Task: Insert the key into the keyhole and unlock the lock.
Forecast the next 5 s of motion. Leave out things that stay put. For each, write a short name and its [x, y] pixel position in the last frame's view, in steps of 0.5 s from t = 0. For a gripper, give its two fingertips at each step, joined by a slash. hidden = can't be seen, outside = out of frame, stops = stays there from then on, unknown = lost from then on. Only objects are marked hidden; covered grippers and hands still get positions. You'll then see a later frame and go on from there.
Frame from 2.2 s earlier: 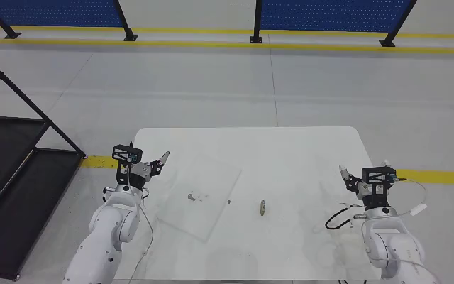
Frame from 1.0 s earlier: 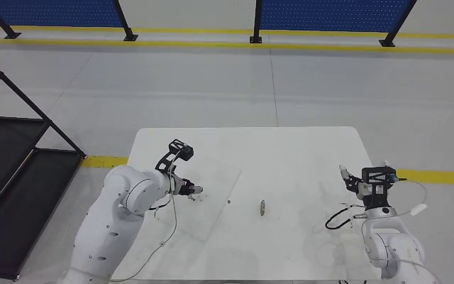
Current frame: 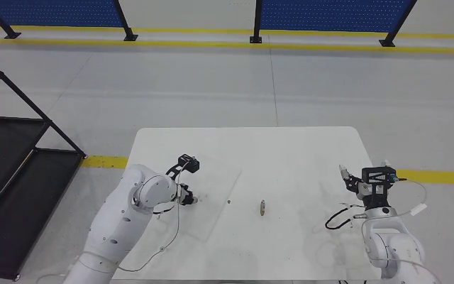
small metal key: [192, 197] [192, 197] [192, 197] [192, 196] [196, 190] [203, 187] [199, 180] [192, 173] stops
robot's left gripper: [184, 192]/[200, 202] [187, 194]/[194, 198] [190, 195]/[194, 197] [193, 196]/[193, 196] [190, 187]/[191, 187] [207, 183]/[208, 183] [193, 175]/[193, 175] [191, 171]/[191, 171] stops
robot's right gripper: [337, 166]/[386, 163] [337, 166]/[386, 163] [337, 166]/[386, 163] [337, 166]/[386, 163] [337, 166]/[386, 163] [337, 166]/[386, 163] [337, 166]/[386, 163] [337, 166]/[386, 163] [287, 172]/[329, 158] [260, 202]/[297, 190] [257, 205]/[295, 192]

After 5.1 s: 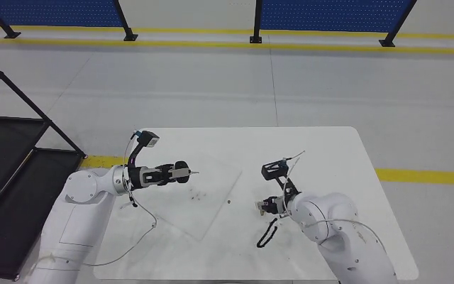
brass padlock: [262, 208] [262, 208] hidden hidden hidden hidden [260, 202] [255, 195] [254, 190] [252, 185] [252, 185]
robot's right gripper: [254, 206]/[292, 193] [246, 211]/[285, 199] [240, 214]/[278, 202] [246, 211]/[265, 205] [251, 210]/[267, 206] [260, 209]/[261, 209] [257, 202]/[258, 202] [250, 194]/[251, 195] [248, 187]/[248, 188] [247, 183]/[247, 183] [247, 183]/[247, 183]

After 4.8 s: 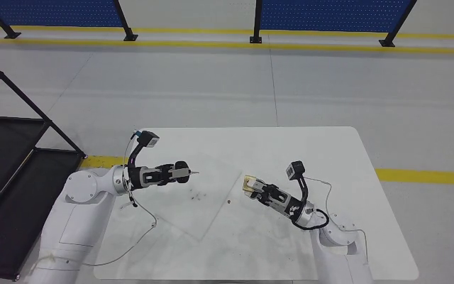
small metal key: [192, 173] [197, 174] [221, 181] [227, 178] [230, 182] [232, 185] [230, 186] [225, 191] [224, 193] [226, 192] [229, 191]
brass padlock: [252, 185] [252, 185] [252, 185] [251, 185] [248, 188] [247, 189] stops
robot's left gripper: [191, 171]/[191, 171] [195, 172]/[195, 172] [224, 179]/[224, 179] [226, 175]/[226, 175] [230, 181]/[230, 181] [232, 183]/[232, 183] [230, 184]/[230, 184] [223, 190]/[223, 190] [223, 192]/[223, 192] [226, 191]/[226, 191] [228, 190]/[228, 190]
robot's right gripper: [247, 183]/[247, 183] [247, 183]/[247, 183] [247, 183]/[247, 183] [247, 183]/[247, 183] [243, 185]/[243, 185] [242, 187]/[242, 187] [240, 191]/[240, 191] stops

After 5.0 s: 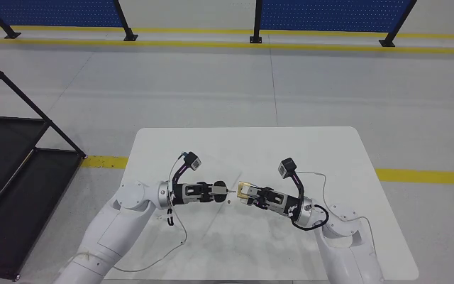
small metal key: [229, 191] [230, 190] [231, 189] [231, 189] [230, 188] [222, 186] [220, 182] [216, 171] [218, 171] [212, 165] [211, 171]
robot's left gripper: [228, 190]/[228, 190] [229, 188]/[229, 188] [230, 189]/[230, 188] [231, 188]/[231, 188] [232, 188]/[232, 188] [221, 188]/[220, 188] [218, 180]/[218, 180] [216, 169]/[216, 169] [219, 171]/[219, 171] [214, 165]/[214, 166] [218, 172]/[218, 172]

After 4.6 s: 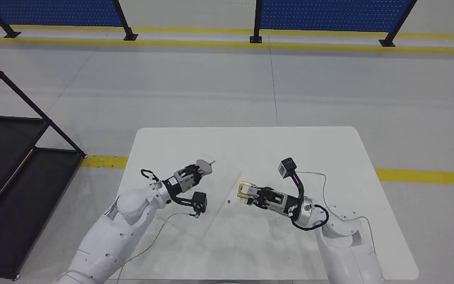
small metal key: [211, 164] [211, 173] [212, 181] [215, 191] [218, 202] [220, 203] [221, 201] [222, 198] stops
robot's left gripper: [211, 165]/[211, 165] [218, 172]/[218, 172] [214, 180]/[214, 180] [214, 196]/[214, 196] [218, 204]/[218, 204] [220, 205]/[220, 205] [222, 200]/[222, 200] [222, 198]/[222, 198] [223, 198]/[223, 198] stops
robot's right gripper: [241, 190]/[241, 191] [241, 190]/[241, 191] [241, 194]/[241, 194] [238, 199]/[238, 199] [237, 200]/[237, 200] [237, 200]/[237, 200] [235, 193]/[236, 194] [234, 194]/[235, 194] [234, 195]/[234, 196] stops

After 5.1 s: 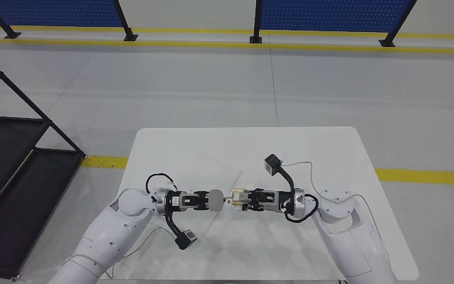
small metal key: [226, 199] [226, 199] [227, 200] [227, 200] [226, 197] [223, 192] [224, 192] [226, 190] stops
brass padlock: [240, 197] [240, 197] [241, 197] [241, 196] [242, 192] [244, 186] stops
robot's left gripper: [226, 201]/[226, 201] [226, 203]/[226, 203] [226, 202]/[226, 202] [227, 202]/[227, 202] [227, 199]/[227, 199] [224, 194]/[224, 194] [225, 191]/[225, 191] [227, 191]/[227, 191] stops
robot's right gripper: [233, 198]/[233, 198] [233, 198]/[233, 199] [233, 199]/[233, 199] [232, 199]/[233, 200] [232, 195]/[232, 195] [235, 187]/[236, 187] [236, 186]/[236, 186] [238, 181]/[239, 181] [236, 182]/[236, 183] stops

